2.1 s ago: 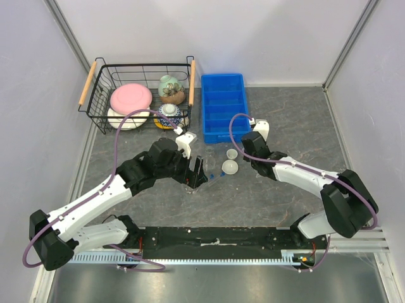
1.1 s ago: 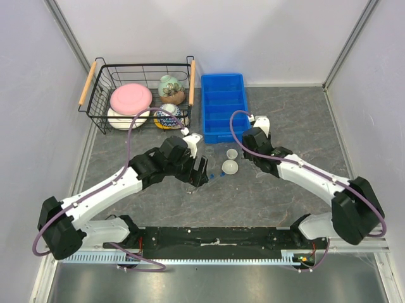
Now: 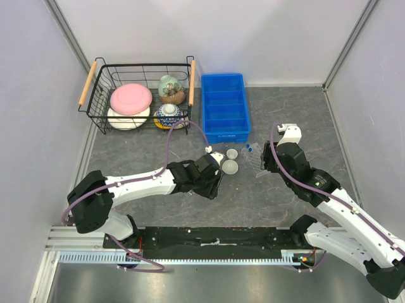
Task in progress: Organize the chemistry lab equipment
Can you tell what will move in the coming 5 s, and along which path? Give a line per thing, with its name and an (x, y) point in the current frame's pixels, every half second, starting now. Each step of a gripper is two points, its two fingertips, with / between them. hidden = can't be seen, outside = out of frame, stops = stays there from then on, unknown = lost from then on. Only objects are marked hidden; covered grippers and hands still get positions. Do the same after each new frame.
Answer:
blue-capped test tube: hidden hidden hidden (205, 181) hidden hidden (219, 193) (220, 197) (215, 199) (219, 197) (220, 196)
robot's left gripper: (207, 190)/(216, 194) (201, 190)/(210, 194) (197, 189)/(207, 192) (202, 186)/(208, 188) (203, 186)/(205, 186) (199, 189)/(201, 190) (208, 193)/(209, 194) (216, 202)/(216, 203) stops
robot's right gripper: (262, 155)/(276, 155) (261, 157)/(275, 157) (260, 158)/(273, 158) (259, 159)/(273, 158) (260, 160)/(272, 159) (257, 162)/(269, 161) (238, 176)/(249, 172) (224, 186)/(229, 182) (209, 200)/(215, 195) (216, 194)/(220, 190) (217, 193)/(219, 191)

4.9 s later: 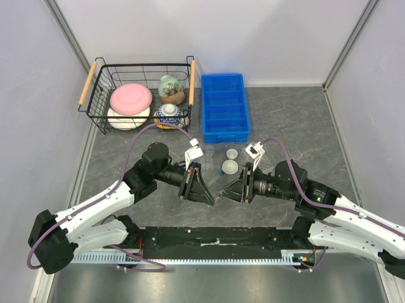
blue-capped test tube: (220, 196) (220, 196) (225, 190) (237, 179) hidden hidden hidden hidden hidden hidden hidden
robot's left gripper: (214, 201)/(214, 202) (214, 202)/(214, 203) (214, 200)/(213, 203) (210, 185)/(216, 195) (202, 180)/(214, 189) stops
robot's right gripper: (217, 193)/(219, 191) (220, 193)/(222, 191) (221, 190)/(221, 190) (234, 175)/(234, 175) (260, 163)/(260, 163) (268, 160)/(268, 160) (257, 154)/(257, 154) stops

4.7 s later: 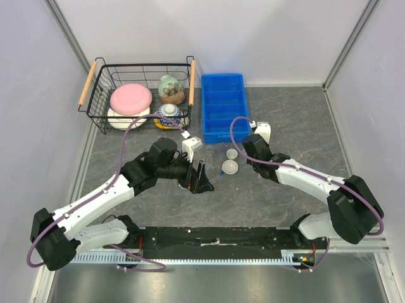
blue-capped test tube: (216, 179) (216, 179) (216, 179) (216, 179) hidden hidden hidden hidden (218, 189) (225, 194) (229, 199)
robot's left gripper: (201, 178)/(214, 188) (201, 178)/(213, 188) (199, 175)/(213, 184) (207, 182)/(221, 191) (204, 183)/(215, 190) (206, 182)/(214, 186) (210, 182)/(215, 184) (211, 183)/(212, 184) (213, 195)/(214, 196) (219, 200)/(220, 201) (220, 208)/(220, 209)
robot's right gripper: (254, 154)/(254, 154) (253, 154)/(256, 154) (251, 154)/(265, 154) (260, 146)/(277, 146) (260, 150)/(277, 149) (262, 151)/(279, 149) (263, 152)/(280, 150) (265, 155)/(282, 153) (263, 158)/(280, 156) (247, 180)/(259, 175) (242, 195)/(247, 190)

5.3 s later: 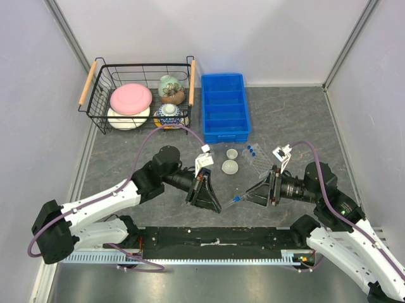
blue-capped test tube: (230, 203) (231, 203) (232, 202) (233, 201) (232, 202) (232, 199) (239, 181) hidden hidden hidden hidden
robot's left gripper: (221, 209)/(221, 210) (223, 208)/(223, 209) (224, 207)/(224, 208) (225, 206)/(225, 207) (225, 206)/(225, 207) (224, 206)/(224, 207) (219, 186)/(227, 197) (204, 182)/(218, 193) stops
robot's right gripper: (241, 197)/(245, 192) (240, 195)/(243, 191) (239, 194)/(241, 191) (238, 194)/(239, 192) (233, 198)/(234, 198) (233, 195)/(233, 195) (238, 180)/(238, 180) (258, 161)/(258, 161) (262, 159)/(262, 159) (262, 157)/(262, 157) (261, 156)/(261, 156)

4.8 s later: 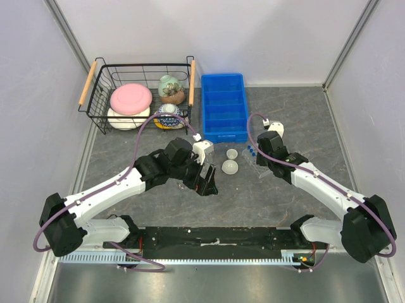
robot's right gripper: (261, 156)/(261, 156) (261, 156)/(261, 156) (258, 157)/(258, 157) (258, 157)/(258, 157) (259, 161)/(259, 161) (259, 161)/(259, 161) (255, 163)/(263, 163) (259, 159)/(272, 159) (275, 156)/(285, 158) (274, 159)/(280, 160) (269, 161)/(276, 162)

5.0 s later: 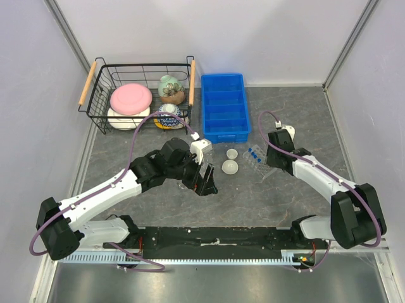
blue-capped test tube: (255, 157) (256, 157) (256, 157) (258, 154) (260, 151) (266, 147) (280, 142) (295, 138) hidden hidden hidden
blue-capped test tube: (259, 161) (259, 160) (259, 160) (261, 158) (263, 155) (269, 151) (282, 146) hidden hidden hidden hidden
blue-capped test tube: (249, 150) (250, 150) (250, 150) (253, 147) (255, 145) (262, 140) (278, 134) (293, 131) (302, 129) hidden hidden
blue-capped test tube: (252, 154) (253, 153) (253, 153) (255, 151) (257, 148) (264, 143) (279, 138) (294, 135) (302, 133) hidden hidden
clear test tube rack: (260, 162) (261, 162) (261, 162) (263, 160) (264, 157) (270, 153) (284, 149) (298, 146) (310, 143) (318, 141) (320, 141)
robot's right gripper: (269, 161)/(276, 162) (268, 162)/(275, 163) (268, 162)/(274, 163) (269, 161)/(272, 162) (272, 160)/(274, 160) (280, 157)/(282, 157) (293, 154)/(295, 154) (307, 152)/(309, 153) (317, 149)/(319, 150) (325, 147)/(327, 149) (326, 147)/(330, 150)

